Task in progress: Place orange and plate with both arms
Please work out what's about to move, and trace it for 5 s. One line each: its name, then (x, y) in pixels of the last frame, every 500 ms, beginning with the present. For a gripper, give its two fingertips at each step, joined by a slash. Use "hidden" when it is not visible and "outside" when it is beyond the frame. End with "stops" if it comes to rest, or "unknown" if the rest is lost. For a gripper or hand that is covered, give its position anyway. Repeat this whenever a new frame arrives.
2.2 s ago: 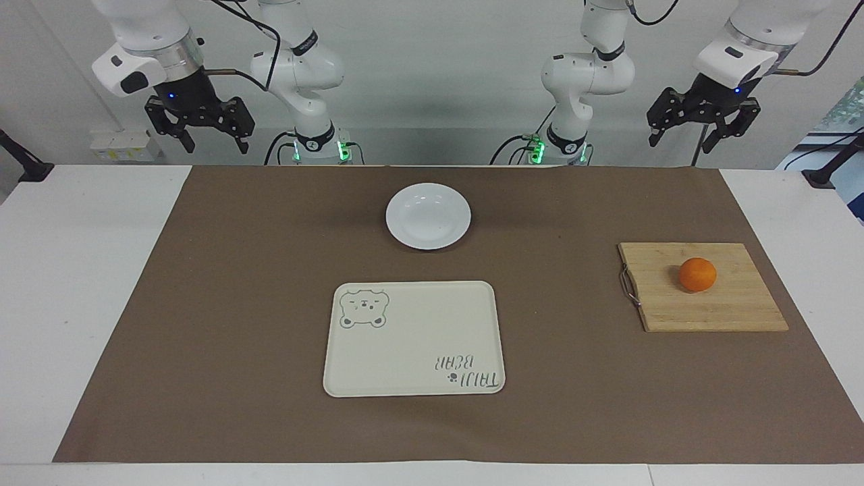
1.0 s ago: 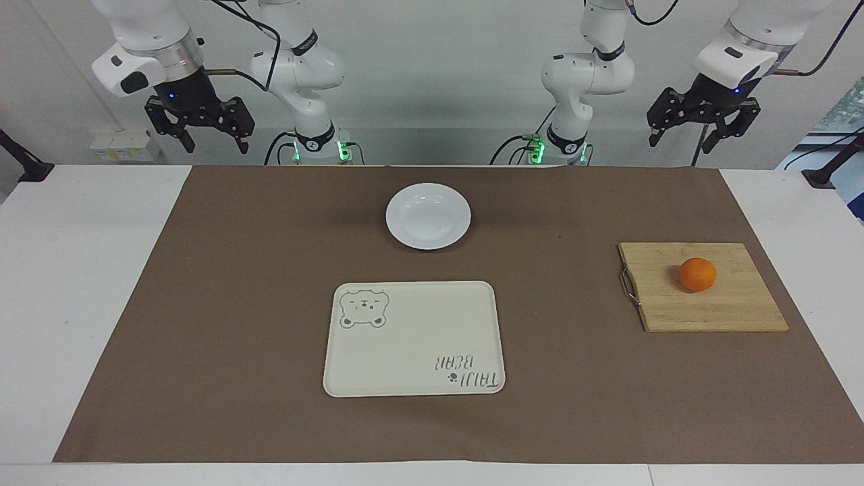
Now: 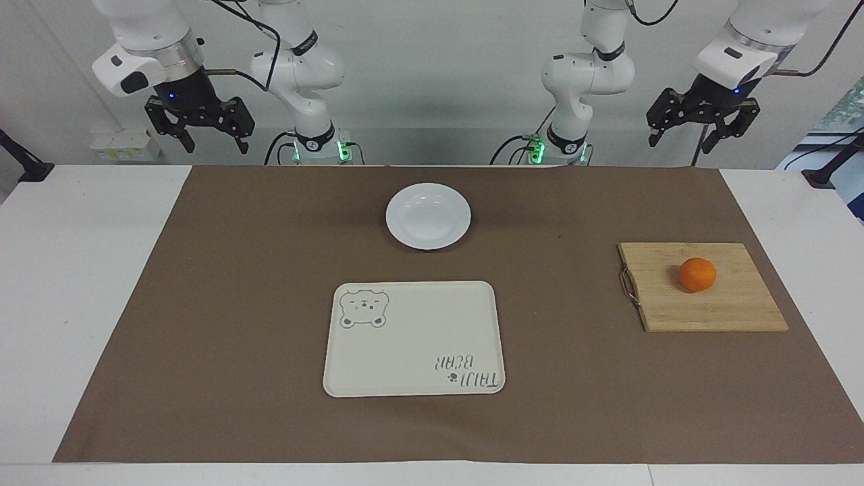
robot's left gripper: (656, 143)/(705, 148) (656, 143)/(705, 148) (656, 144)/(705, 149) (657, 152)/(706, 158) (658, 156)/(708, 162) (658, 156)/(708, 162) (657, 156)/(707, 162) (658, 156)/(708, 162) (662, 162)/(712, 168) (693, 211)/(741, 216) (697, 250)/(740, 255)

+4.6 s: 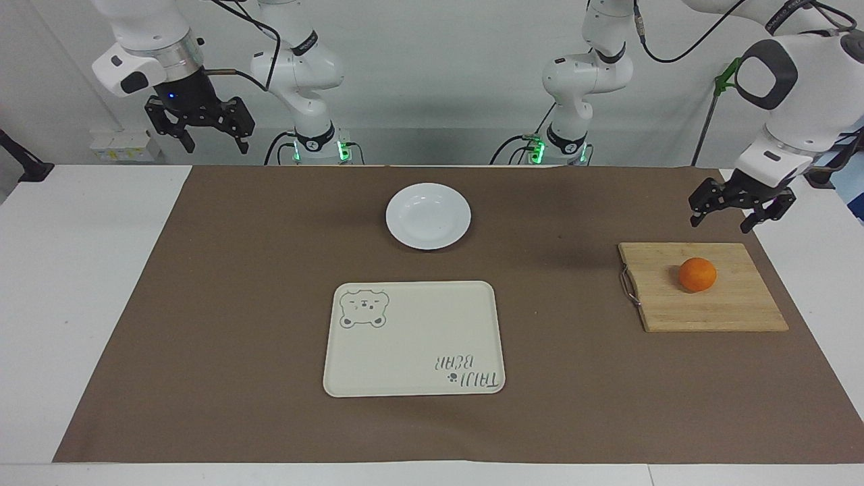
orange: (697, 274) (697, 274) (697, 274) (698, 275) (698, 273) (679, 264) (603, 258) (508, 234) (448, 213) (430, 212) (425, 216)
robot's left gripper: (697, 223)/(744, 228) (693, 262)/(735, 266) (690, 280)/(727, 281) (682, 281)/(718, 282) (685, 280)/(714, 281) (665, 270)/(696, 273) (590, 263)/(621, 268) (490, 240)/(520, 243) (425, 215)/(453, 219) (413, 215)/(439, 220) (411, 217)/(438, 223)

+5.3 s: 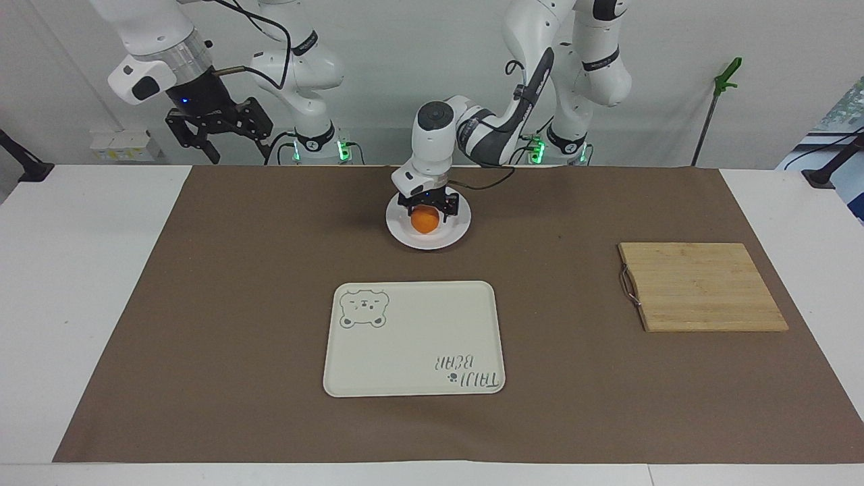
robot's left gripper: (410, 216)/(442, 222) (451, 218)/(488, 221) (536, 227)/(577, 233) (621, 195)/(669, 201) (652, 177)/(704, 183) (644, 168)/(694, 175) (650, 166)/(700, 171) stops
robot's right gripper: (218, 160)/(265, 154) (268, 163)/(306, 146) (280, 176)/(312, 158) (280, 178)/(311, 161) (281, 180)/(309, 163) (289, 207)/(312, 191) (324, 230)/(346, 213) (349, 227)/(369, 210) (364, 225)/(382, 207) (373, 224)/(390, 206) (375, 224)/(392, 208)

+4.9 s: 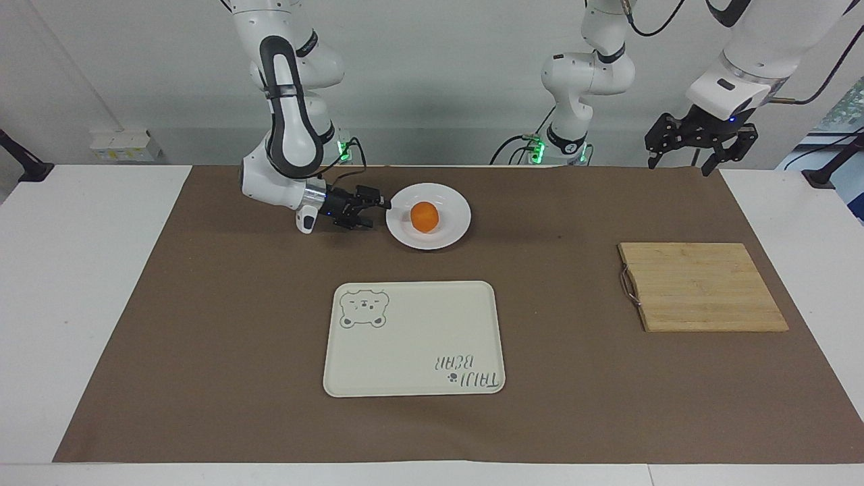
orange: (424, 216) (424, 216) (424, 216) (425, 216) (427, 217) (433, 220) (439, 223) (437, 237) (427, 268) (422, 300) (422, 319)
white plate: (428, 216) (428, 216) (428, 216) (429, 216) (432, 217) (435, 221) (440, 224) (440, 238) (433, 269) (427, 301) (426, 319)
robot's right gripper: (374, 224)/(390, 207) (383, 225)/(400, 209) (385, 224)/(402, 208) (394, 221)/(400, 215) (396, 219)/(397, 218) (399, 224)/(399, 223) (404, 225)/(404, 225) (400, 233)/(400, 233) (389, 264)/(390, 263) (380, 298)/(381, 298) (385, 315)/(386, 315)

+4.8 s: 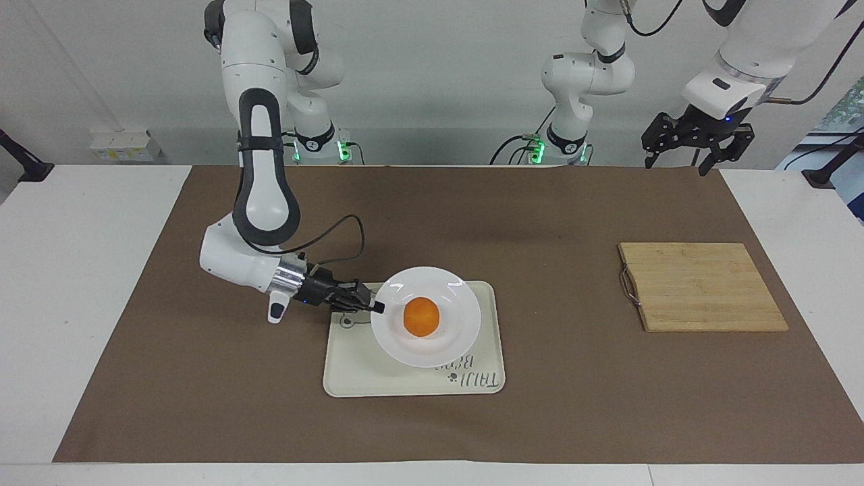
robot's right gripper: (382, 311)/(383, 310) (383, 316)/(384, 316) (383, 317)/(383, 316) (382, 316)/(383, 315) (376, 318)/(386, 313) (355, 321)/(379, 308) (339, 324)/(368, 306) (294, 321)/(334, 307) (266, 303)/(309, 296) (221, 265)/(268, 263) (199, 215)/(244, 218)

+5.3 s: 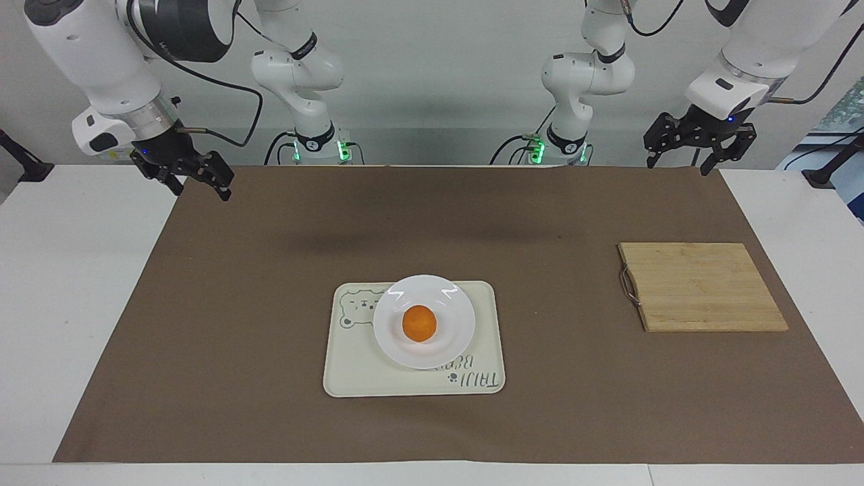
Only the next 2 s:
robot's right gripper: (182, 193)/(226, 198) (178, 144)/(224, 147) (185, 145)/(232, 147) stops

